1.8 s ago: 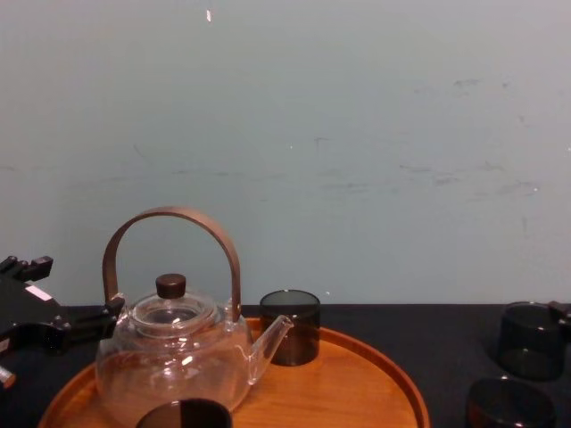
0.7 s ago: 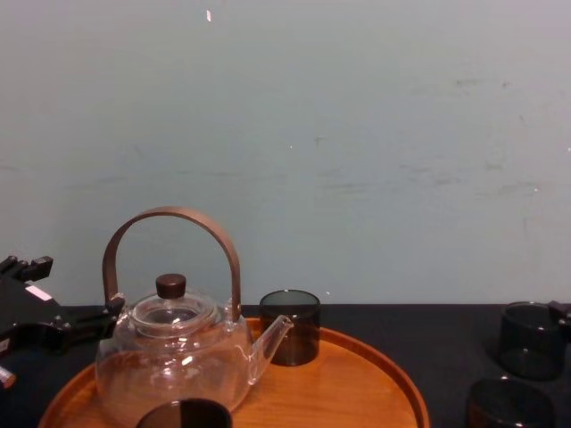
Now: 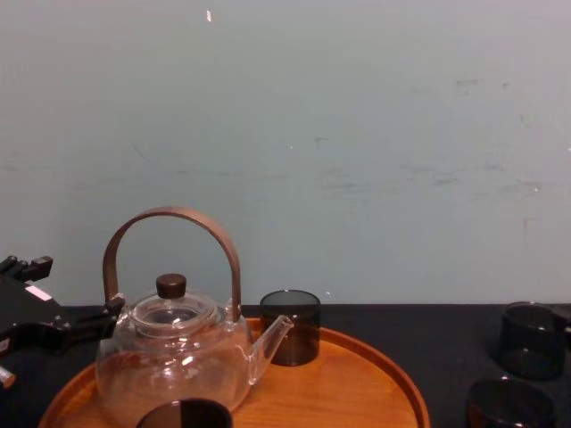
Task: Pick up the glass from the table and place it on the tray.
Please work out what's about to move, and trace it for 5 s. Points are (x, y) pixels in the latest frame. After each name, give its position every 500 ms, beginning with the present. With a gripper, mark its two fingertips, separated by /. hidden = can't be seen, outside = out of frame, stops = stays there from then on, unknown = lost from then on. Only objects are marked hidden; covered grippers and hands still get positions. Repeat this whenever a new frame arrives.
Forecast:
right gripper: (555, 318)/(569, 280) (547, 333)/(569, 292) (536, 380)/(569, 333) (528, 412)/(569, 362) (524, 426)/(569, 377) (514, 426)/(567, 386) (500, 426)/(557, 392) (476, 426)/(534, 390) (462, 426)/(519, 388) stops

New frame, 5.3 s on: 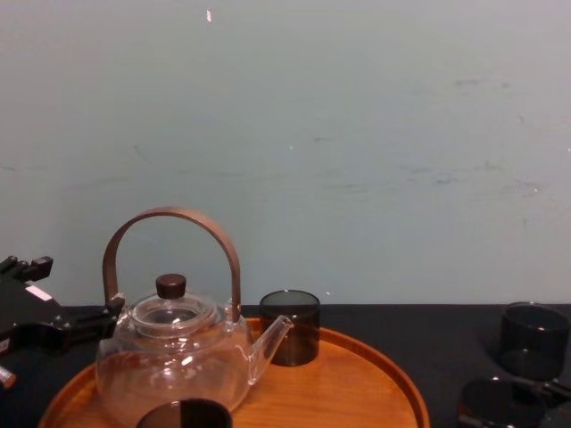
dark smoked glass cup: (501, 416) (479, 394) (422, 369) (367, 370) (328, 391) (309, 405) (297, 415) (294, 420) (292, 423) stops
right gripper: (461, 424)/(515, 390) (440, 391)/(492, 352) (384, 364)/(437, 321) (325, 366)/(381, 322) (288, 393)/(345, 343) (265, 418)/(326, 363) (252, 426)/(313, 378) (249, 426)/(309, 388) (246, 426)/(307, 397) stops

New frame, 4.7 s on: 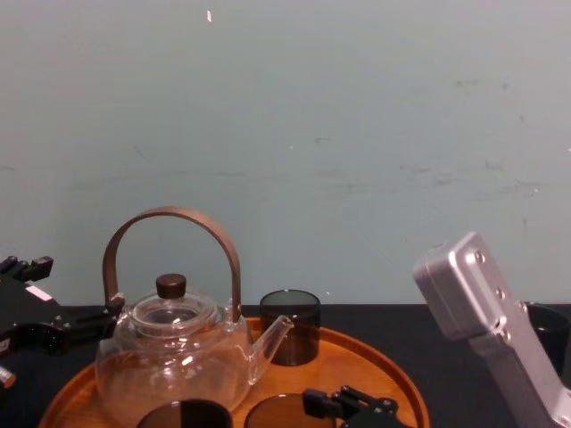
right gripper: (244, 426)/(305, 401) (242, 426)/(309, 401) (255, 426)/(321, 392) (297, 423)/(360, 367) (340, 421)/(400, 356) (421, 399)/(481, 345) (511, 375)/(551, 331) (562, 363)/(569, 321) outside outside (554, 345)/(569, 315)

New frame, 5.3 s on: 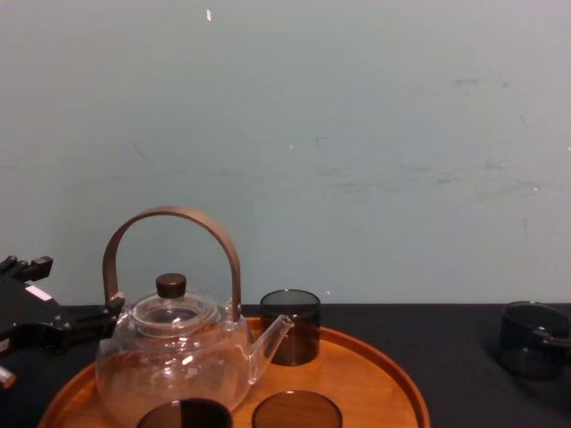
dark smoked glass cup: (533, 341) (533, 341) (532, 341) (531, 341) (530, 341) (530, 341) (522, 325) (497, 299) (433, 280) (376, 308) (356, 334)
right gripper: (544, 347)/(569, 316) (525, 335)/(568, 310) (505, 328)/(558, 311) (502, 329)/(554, 315) (502, 328)/(553, 316) (502, 327)/(553, 316) (495, 312)/(546, 298) (471, 287)/(522, 270) (406, 270)/(457, 247) (349, 300)/(399, 272) (327, 323)/(380, 299)

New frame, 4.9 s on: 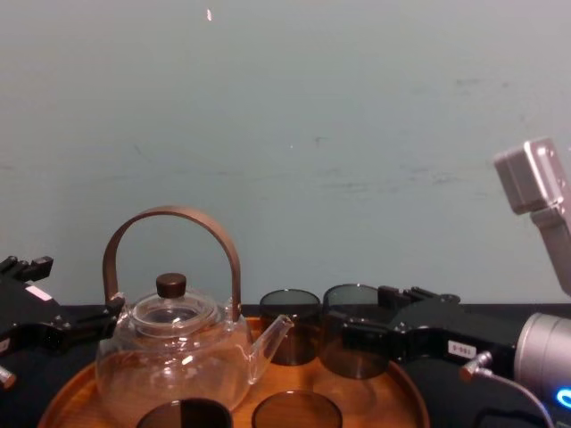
dark smoked glass cup: (357, 331) (354, 346) (350, 352) (346, 357) (346, 359) (338, 377) stops
right gripper: (327, 320)/(380, 296) (326, 337)/(378, 311) (322, 344)/(372, 317) (319, 348)/(368, 321) (319, 350)/(370, 320) (318, 350)/(373, 318) (329, 333)/(382, 301) (367, 279)/(421, 246) outside outside outside

